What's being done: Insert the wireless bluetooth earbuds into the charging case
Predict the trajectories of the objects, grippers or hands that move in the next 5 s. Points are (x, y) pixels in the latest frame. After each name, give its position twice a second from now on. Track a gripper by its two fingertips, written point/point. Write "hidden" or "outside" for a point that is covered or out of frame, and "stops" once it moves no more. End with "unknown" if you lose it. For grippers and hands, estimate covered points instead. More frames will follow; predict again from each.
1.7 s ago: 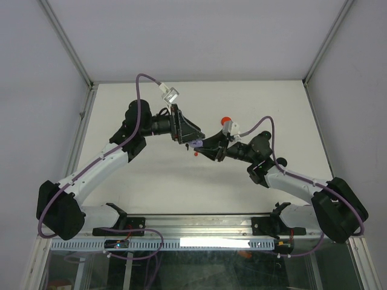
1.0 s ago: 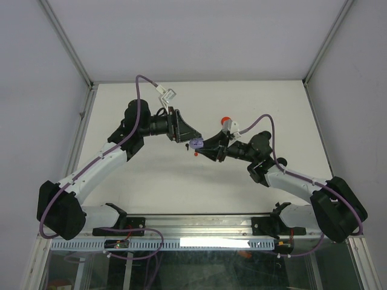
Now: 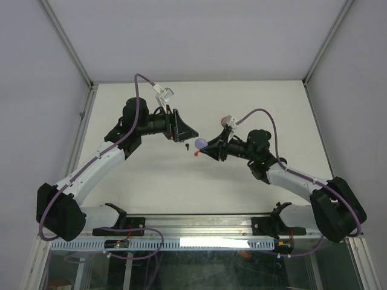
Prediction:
purple charging case: (201, 144) (230, 143) (254, 142) hidden (258, 141) (258, 141) (258, 141) (258, 141) hidden (258, 141) (258, 141)
red charging case: (226, 121) (226, 121) (226, 121) (226, 121) (226, 121) (226, 121) hidden hidden hidden (196, 149) (193, 153)
robot's left gripper: (190, 129)/(198, 133) (151, 123)/(172, 124) (137, 126)/(159, 127) (133, 125)/(154, 124) (134, 125)/(155, 124) (134, 125)/(155, 125) (134, 126)/(154, 125) (142, 128)/(160, 128) (161, 136)/(174, 135) (184, 141)/(191, 141) (192, 152)/(196, 152)
robot's right gripper: (201, 149)/(202, 146) (233, 142)/(236, 142) (252, 144)/(255, 146) (252, 141)/(263, 148) (229, 131)/(244, 131) (221, 122)/(235, 121) (221, 121)/(232, 122) (218, 131)/(227, 130) (201, 141)/(209, 134) (191, 155)/(196, 144) (188, 159)/(192, 148)

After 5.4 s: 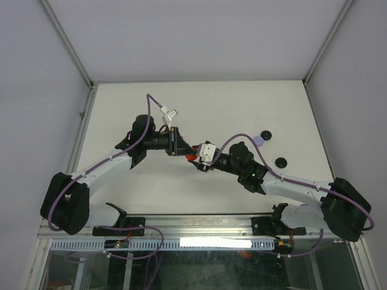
red charging case: (192, 154) (188, 147) (188, 146) (194, 150) (196, 152) (195, 152) (196, 152) (198, 154) (197, 155) stops
robot's left gripper: (194, 152)/(195, 152) (190, 143)/(191, 145) (190, 143)/(192, 146) (197, 148)/(198, 151) (199, 150)/(200, 154) (198, 147)/(199, 159) (198, 148)/(199, 156) (198, 150)/(198, 153) (197, 151)/(198, 154) (197, 150)/(198, 155) (195, 145)/(197, 153)
robot's right gripper: (188, 160)/(192, 148) (192, 162)/(198, 144) (195, 159)/(198, 145) (194, 158)/(195, 148) (194, 158)/(194, 153) (195, 157)/(195, 154) (195, 157)/(195, 153) (196, 159)/(196, 156) (195, 162)/(195, 156) stops

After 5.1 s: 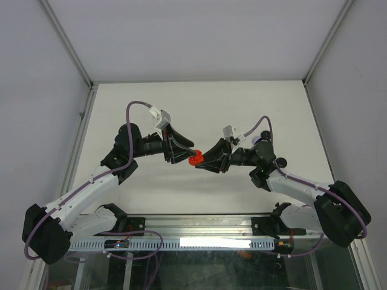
red charging case: (196, 158) (197, 157) (208, 152) (219, 146) (223, 144) (223, 144) (223, 144) (222, 144) (218, 144) (214, 145) (208, 147)
robot's left gripper: (194, 144)/(196, 152) (191, 140)/(196, 150) (187, 141)/(196, 146) (189, 147)/(200, 148) (192, 149)/(199, 150) (192, 152)/(199, 153) (192, 152)/(197, 154) (192, 153)/(195, 153) (187, 142)/(189, 144) (188, 134)/(190, 137) (197, 140)/(198, 143)
robot's right gripper: (195, 164)/(195, 160) (196, 164)/(196, 160) (206, 157)/(208, 154) (216, 152)/(218, 149) (219, 149)/(222, 147) (219, 149)/(222, 147) (219, 149)/(222, 147) (219, 150)/(222, 147) (215, 150)/(218, 148) (211, 151)/(214, 148) (206, 153)/(208, 150)

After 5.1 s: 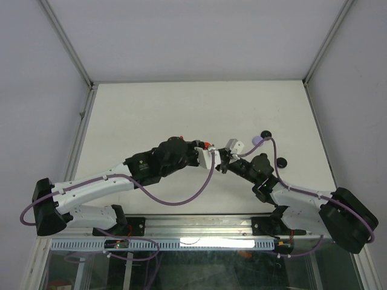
robot's left gripper: (200, 142)/(201, 146) (198, 146)/(198, 150) (198, 149)/(198, 153) (199, 148)/(199, 151) (201, 149)/(200, 152) (200, 149)/(200, 153) (201, 152)/(200, 155) (201, 153)/(200, 156) (203, 153)/(202, 158) (204, 151)/(201, 162) (202, 146)/(200, 162)

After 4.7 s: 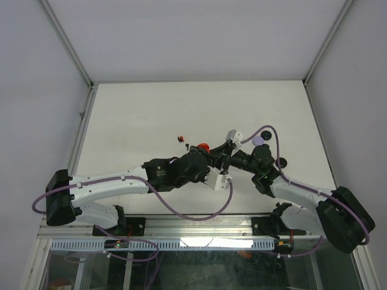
robot's left gripper: (204, 149)/(201, 162) (202, 143)/(201, 161) (199, 134)/(202, 156) (189, 130)/(205, 147) (196, 138)/(209, 145) (197, 144)/(208, 147) (201, 146)/(208, 149) (203, 146)/(210, 151) (205, 148)/(211, 157) (205, 149)/(211, 162) (205, 147)/(211, 165)

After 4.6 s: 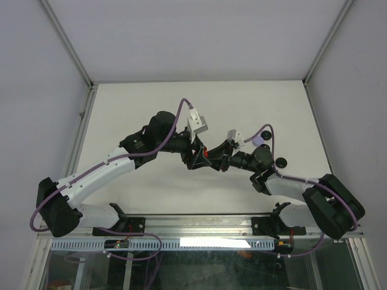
red charging case: (204, 152) (203, 152) (203, 151) (208, 146) stops
red earbud: hidden hidden hidden hidden (182, 138) (183, 139) (186, 141) (189, 143) (190, 145) (186, 147) (185, 148)
black earbud: hidden hidden hidden hidden (180, 140) (180, 140) (184, 141) (186, 143) (187, 144) (183, 146) (182, 149)
robot's left gripper: (205, 148)/(211, 163) (204, 143)/(211, 163) (197, 134)/(210, 152) (173, 130)/(192, 133) (177, 134)/(190, 135) (181, 137)/(188, 138) (184, 139)/(188, 139) (186, 140)/(190, 141) (186, 141)/(191, 142) (182, 144)/(189, 146) (182, 146)/(186, 147)
robot's right gripper: (199, 159)/(200, 155) (199, 159)/(199, 155) (199, 157)/(200, 154) (206, 152)/(208, 149) stops

